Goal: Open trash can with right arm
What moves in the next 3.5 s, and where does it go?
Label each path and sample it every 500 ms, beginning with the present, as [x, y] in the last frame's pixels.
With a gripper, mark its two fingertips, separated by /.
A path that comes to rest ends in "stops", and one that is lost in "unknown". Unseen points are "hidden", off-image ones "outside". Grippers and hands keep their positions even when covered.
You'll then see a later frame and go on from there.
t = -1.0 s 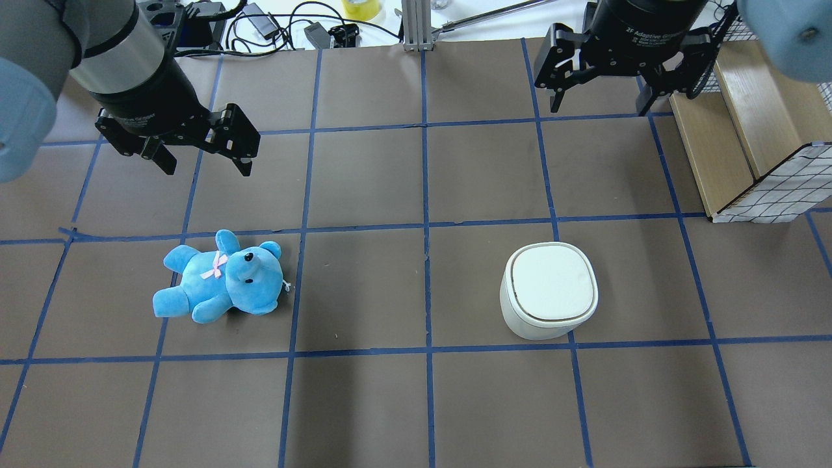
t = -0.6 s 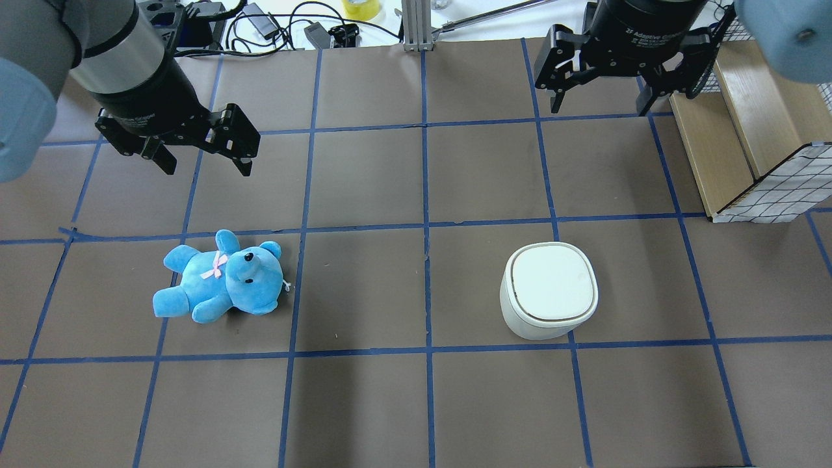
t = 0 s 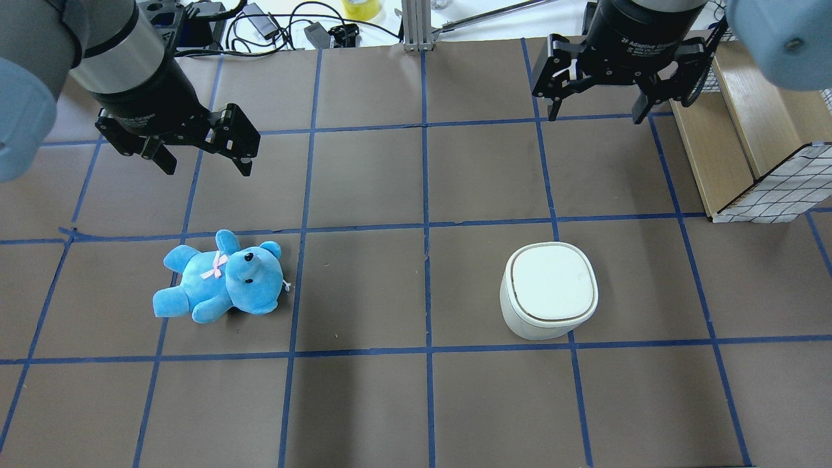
robot's right gripper: [554, 115]/[632, 119] [554, 119]/[632, 122] [566, 146]/[612, 147] [578, 224]/[578, 224] [573, 278]/[573, 278] [572, 291]/[572, 291] [571, 287]/[572, 287] [572, 230]/[602, 231]

